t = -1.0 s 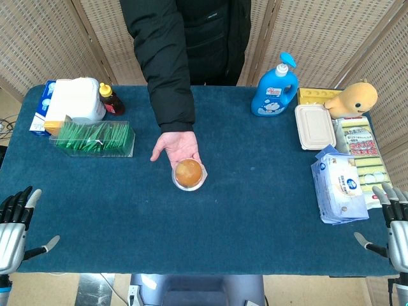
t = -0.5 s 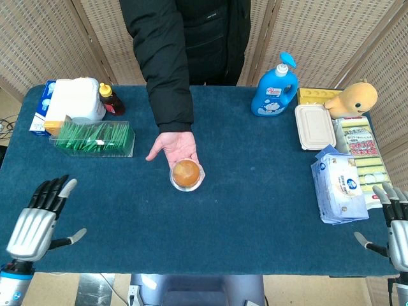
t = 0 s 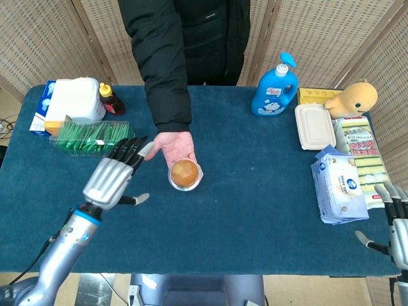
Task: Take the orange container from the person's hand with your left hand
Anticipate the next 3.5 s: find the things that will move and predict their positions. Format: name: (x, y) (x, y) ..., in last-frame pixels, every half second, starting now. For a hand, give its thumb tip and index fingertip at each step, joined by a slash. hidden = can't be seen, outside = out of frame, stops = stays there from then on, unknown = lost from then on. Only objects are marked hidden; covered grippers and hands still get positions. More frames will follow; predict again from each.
orange jelly cup container: (185, 174) (186, 174) (188, 172) (185, 168) (180, 169) (185, 175) (157, 185) (135, 186)
left robot hand: (149, 194)/(154, 143) (194, 187)/(207, 138) (197, 184)/(205, 138) (196, 178)/(196, 150) (197, 170)/(193, 156) (203, 177)/(199, 160) (173, 187)/(170, 171) (150, 186)/(146, 171)
person's hand: (145, 159)/(177, 180) (143, 157)/(178, 179) (143, 158)/(179, 177) (140, 156)/(175, 175) (135, 157)/(171, 176) (142, 161)/(179, 179) (144, 154)/(183, 180) (151, 154)/(182, 177)

